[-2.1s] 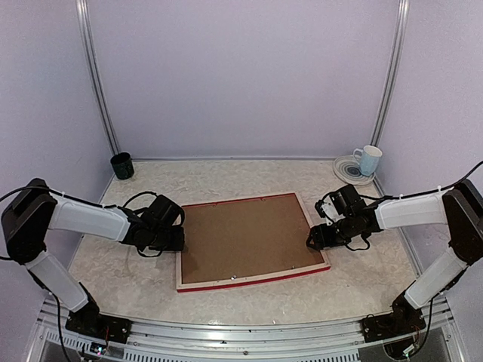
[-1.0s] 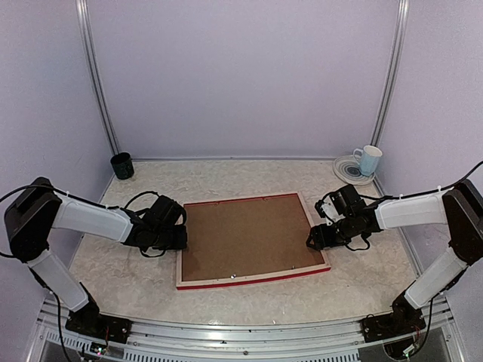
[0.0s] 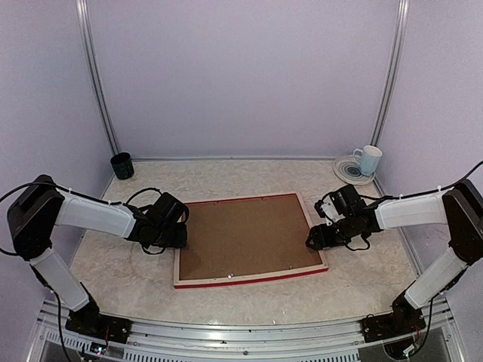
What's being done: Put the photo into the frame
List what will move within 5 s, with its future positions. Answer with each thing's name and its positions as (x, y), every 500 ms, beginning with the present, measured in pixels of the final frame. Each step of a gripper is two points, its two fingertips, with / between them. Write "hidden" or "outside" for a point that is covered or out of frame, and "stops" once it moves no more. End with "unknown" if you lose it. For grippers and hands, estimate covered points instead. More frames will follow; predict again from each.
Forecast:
robot's left gripper: (175, 238)/(183, 238) (177, 236)/(183, 236) (168, 226)/(185, 225) (167, 234)/(181, 235) (171, 235)/(183, 237) (171, 235)/(184, 237) (170, 235)/(184, 237) (170, 235)/(184, 237) (170, 234)/(184, 236) (168, 233)/(183, 235) (175, 234)/(183, 234)
robot's right gripper: (307, 243)/(324, 241) (306, 243)/(322, 240) (305, 243)/(321, 240) (304, 241)/(320, 238) (304, 240)/(319, 238) (308, 235)/(325, 233) (307, 234)/(320, 232) (307, 235)/(318, 233) stops

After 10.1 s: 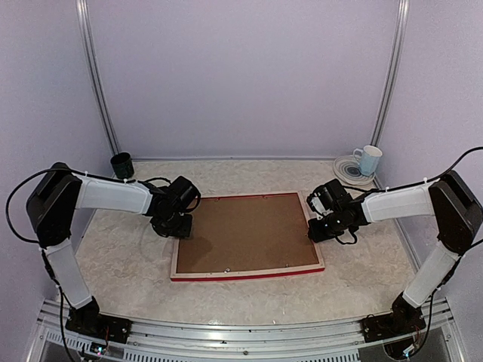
robot's left gripper: (176, 232)/(182, 233) (176, 232)/(182, 233) (168, 228)/(190, 231) (176, 198)/(205, 200) (225, 209)/(249, 228) (251, 248)/(265, 272) (251, 263)/(259, 282) (250, 270)/(254, 282) (255, 273)/(256, 277) (253, 272)/(254, 276) (253, 268)/(254, 272)
robot's right gripper: (310, 235)/(315, 234) (310, 235)/(315, 234) (311, 235)/(319, 233) (309, 228)/(328, 225) (309, 223)/(333, 220) (316, 218)/(340, 217) (320, 219)/(345, 219) (318, 221)/(341, 221) (314, 227)/(337, 227) (315, 224)/(335, 226) (311, 234)/(324, 240)

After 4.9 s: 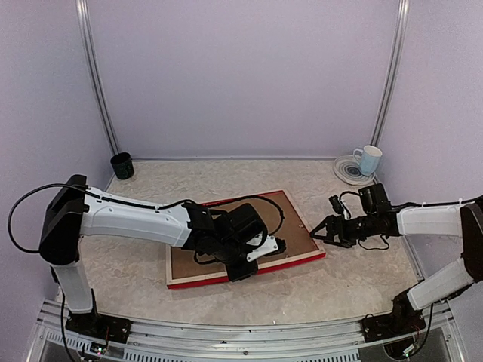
red picture frame: (239, 232) (239, 234) (236, 236) (238, 232) (239, 230) (241, 229) (242, 229) (242, 229) (242, 225) (241, 214) (239, 196)
robot's left gripper: (253, 268)/(254, 272) (252, 269)/(253, 274) (248, 273)/(249, 278) (250, 257)/(256, 276) (253, 251)/(263, 283) (251, 257)/(256, 280) (247, 258)/(251, 275) (246, 257)/(248, 264) (246, 252)/(248, 259) (243, 233)/(246, 241) (246, 199)/(251, 206)
robot's right gripper: (311, 234)/(324, 240) (308, 238)/(314, 248) (310, 245)/(311, 251) (311, 244)/(311, 248) (313, 238)/(313, 243) (316, 235)/(316, 240) (316, 234)/(316, 239) (316, 234)/(316, 239) (317, 218)/(317, 235) (320, 199)/(325, 217) (329, 192)/(338, 207)

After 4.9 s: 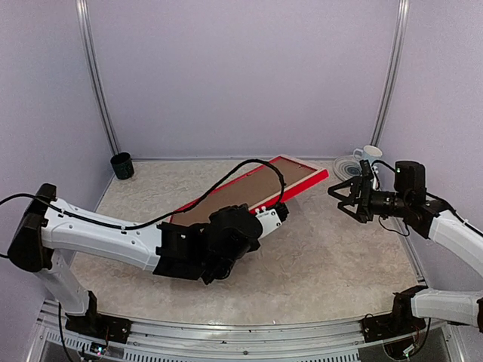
red picture frame: (240, 199) (234, 175) (211, 160) (206, 150) (206, 159) (213, 179) (220, 197) (226, 208) (232, 216) (237, 220) (239, 222)
robot's left gripper: (245, 206)/(249, 213) (242, 168)/(249, 174) (213, 140)/(221, 143) (194, 123)/(202, 123) (179, 132)/(186, 130) (179, 151)/(184, 147) (184, 166)/(189, 162) (187, 178)/(191, 174) (194, 185)/(198, 181) (199, 193)/(203, 188) (201, 195)/(204, 191)
robot's right gripper: (329, 191)/(338, 205) (328, 197)/(339, 212) (328, 202)/(338, 217) (327, 203)/(338, 218) (327, 205)/(337, 220) (326, 206)/(336, 222) (324, 207)/(335, 223) (323, 212)/(334, 228) (321, 217)/(332, 232) (313, 226)/(326, 240) (304, 229)/(318, 242)

